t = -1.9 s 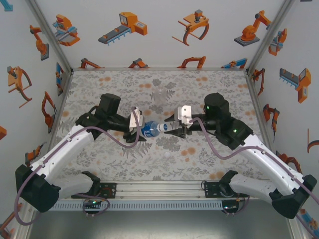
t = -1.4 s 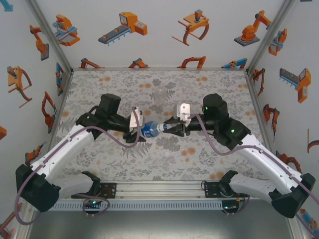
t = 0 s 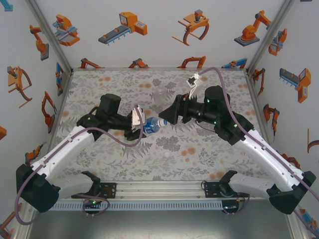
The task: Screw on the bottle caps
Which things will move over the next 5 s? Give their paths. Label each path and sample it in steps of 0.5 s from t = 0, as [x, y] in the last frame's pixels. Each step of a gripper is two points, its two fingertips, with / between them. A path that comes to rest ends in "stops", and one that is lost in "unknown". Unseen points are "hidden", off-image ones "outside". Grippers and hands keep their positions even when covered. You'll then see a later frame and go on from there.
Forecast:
blue and white bottle cap: [163, 122] [163, 125] [162, 128] [162, 126] [160, 122] [159, 114] [160, 124] [159, 124] [161, 125] [163, 126] [164, 127]
robot's left gripper: [150, 122]/[150, 133] [151, 124]/[150, 135] [150, 125]/[149, 137] [149, 126]/[148, 138] [148, 124]/[148, 135] [151, 122]/[152, 131] [152, 125]/[152, 136] [150, 123]/[150, 134] [153, 123]/[153, 134] [154, 124]/[154, 135] [155, 125]/[154, 137]
robot's right gripper: [163, 104]/[171, 102] [162, 125]/[164, 111] [161, 131]/[161, 119] [160, 128]/[160, 121] [159, 119]/[161, 114] [159, 109]/[161, 105] [159, 118]/[162, 115] [162, 116]/[165, 118] [161, 111]/[171, 116] [163, 111]/[173, 102] [163, 129]/[163, 115]

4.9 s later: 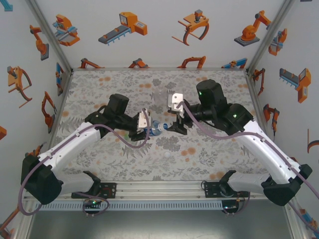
robot's right gripper: [163, 125]/[164, 110] [162, 131]/[161, 121] [159, 129]/[159, 122] [158, 116]/[162, 117] [159, 113]/[165, 116] [158, 109]/[167, 104] [158, 127]/[159, 115] [159, 129]/[158, 120] [159, 128]/[159, 121] [160, 120]/[164, 117] [162, 119]/[167, 120]

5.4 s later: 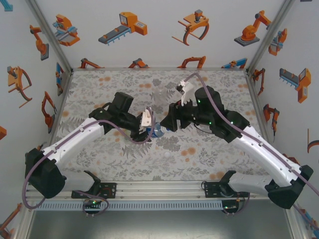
robot's right gripper: [161, 113]/[169, 108] [164, 133]/[164, 119] [164, 138]/[163, 129] [162, 127]/[163, 125] [167, 121]/[170, 122] [167, 117]/[175, 115] [166, 136]/[167, 123] [163, 135]/[163, 128] [164, 123]/[167, 119] [170, 119]/[174, 121] [170, 113]/[175, 111]

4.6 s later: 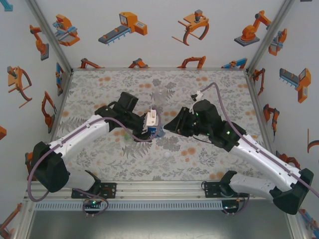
blue-labelled bottle: [155, 131] [158, 132] [158, 133] [158, 133] [157, 134] [155, 134] [155, 133] [157, 133] [159, 134] [160, 134] [162, 133]
robot's left gripper: [159, 128]/[157, 139] [161, 129]/[159, 140] [161, 130]/[159, 141] [161, 131]/[159, 141] [160, 132]/[158, 142] [159, 133]/[157, 143] [158, 131]/[157, 141] [161, 131]/[159, 141] [161, 132]/[159, 142] [161, 132]/[159, 142] [162, 127]/[158, 146]
robot's right gripper: [170, 118]/[174, 120] [170, 116]/[174, 110] [167, 135]/[166, 123] [165, 136]/[164, 127] [163, 132]/[164, 126] [169, 122]/[173, 123] [168, 119]/[173, 121] [164, 123]/[171, 115] [165, 137]/[165, 127] [164, 135]/[164, 128] [165, 134]/[165, 127]

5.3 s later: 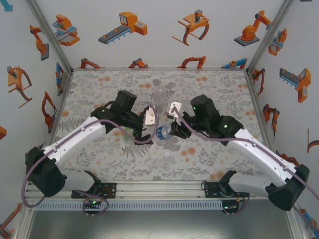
blue-labelled bottle: [162, 133] [178, 116] [192, 100] [195, 95] [195, 96] [194, 96] [194, 96] [194, 96] hidden hidden hidden
blue and white bottle cap: [172, 130] [184, 112] [196, 94] [198, 87] [197, 89] [196, 89] [196, 89] hidden hidden hidden hidden
robot's left gripper: [160, 121]/[158, 140] [144, 98]/[154, 112] [138, 97]/[151, 107] [129, 98]/[144, 107] [127, 97]/[143, 106] [123, 95]/[139, 104] [120, 95]/[137, 103] [132, 97]/[147, 106] [134, 100]/[148, 109] [128, 100]/[143, 109] [124, 97]/[141, 106]
robot's right gripper: [166, 128]/[168, 122] [180, 104]/[185, 102] [194, 87]/[199, 87] [195, 81]/[200, 80] [194, 83]/[199, 82] [191, 83]/[203, 81] [193, 77]/[207, 76] [177, 85]/[191, 82] [165, 85]/[178, 81] [159, 89]/[174, 84] [157, 89]/[169, 84]

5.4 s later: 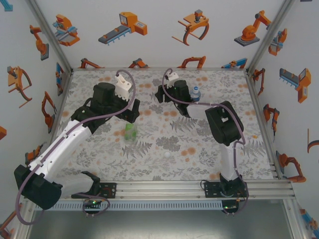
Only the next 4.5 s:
clear unlabelled bottle: [160, 96] [161, 93] [165, 95] [164, 101] [162, 103] [162, 102] [162, 102] [161, 104] [159, 108] [158, 113]
robot's left gripper: [125, 97]/[141, 105] [133, 100]/[147, 111] [142, 100]/[154, 112] [153, 98]/[162, 111] [163, 100]/[169, 110] [164, 102]/[168, 110] [165, 104]/[168, 111] [161, 109]/[165, 116] [158, 117]/[158, 127] [161, 114]/[161, 125]
robot's right gripper: [157, 88]/[165, 85] [158, 87]/[166, 85] [163, 85]/[171, 82] [163, 94]/[169, 94] [162, 95]/[168, 96] [161, 94]/[168, 95] [161, 93]/[168, 94] [163, 95]/[175, 92] [164, 99]/[171, 90] [160, 102]/[162, 94]

